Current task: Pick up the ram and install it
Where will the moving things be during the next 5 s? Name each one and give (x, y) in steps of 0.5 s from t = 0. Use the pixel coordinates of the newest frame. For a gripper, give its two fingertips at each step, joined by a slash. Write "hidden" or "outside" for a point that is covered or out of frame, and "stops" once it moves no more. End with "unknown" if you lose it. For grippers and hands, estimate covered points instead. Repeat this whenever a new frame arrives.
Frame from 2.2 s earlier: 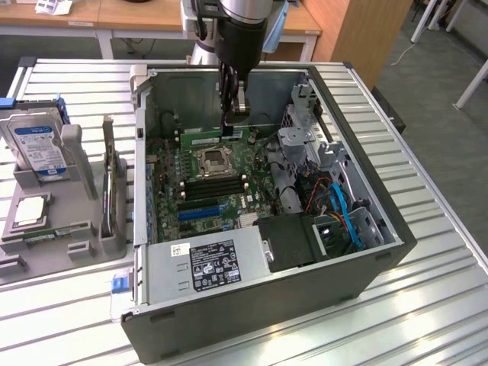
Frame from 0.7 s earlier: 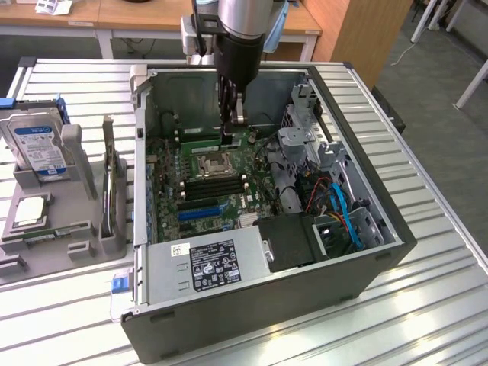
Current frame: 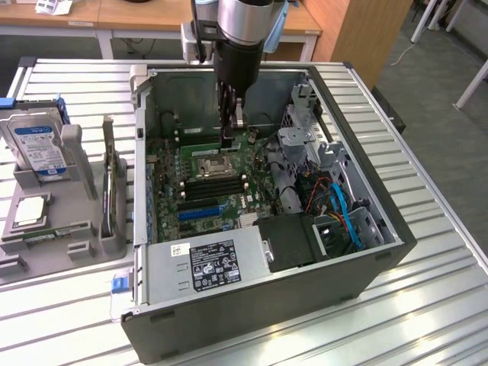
green RAM stick: (214, 149) (215, 150) (215, 150) (217, 150) (218, 151) (218, 151) (219, 152) (219, 155) (218, 157) (218, 159) (218, 162)
black robot gripper: (226, 147)/(226, 144) (227, 148)/(227, 145) (228, 148)/(228, 145) (229, 148)/(229, 145) (230, 148)/(230, 145) (230, 149)/(230, 146) (230, 150)/(230, 147) (230, 152)/(230, 149) (230, 155)/(230, 152) (230, 158)/(230, 155) (230, 160)/(230, 157)

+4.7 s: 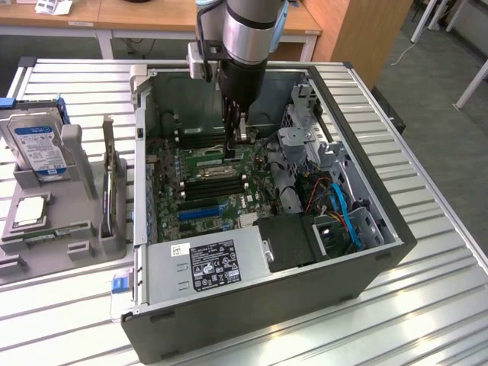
green RAM stick: (218, 160) (218, 163) (218, 165) (218, 167) (218, 169) (217, 171) stops
black robot gripper: (230, 159)/(230, 156) (230, 161)/(230, 158) (230, 163)/(230, 160) (230, 165)/(230, 162) (229, 167)/(229, 164) (229, 169)/(229, 166) (228, 171)/(228, 168) stops

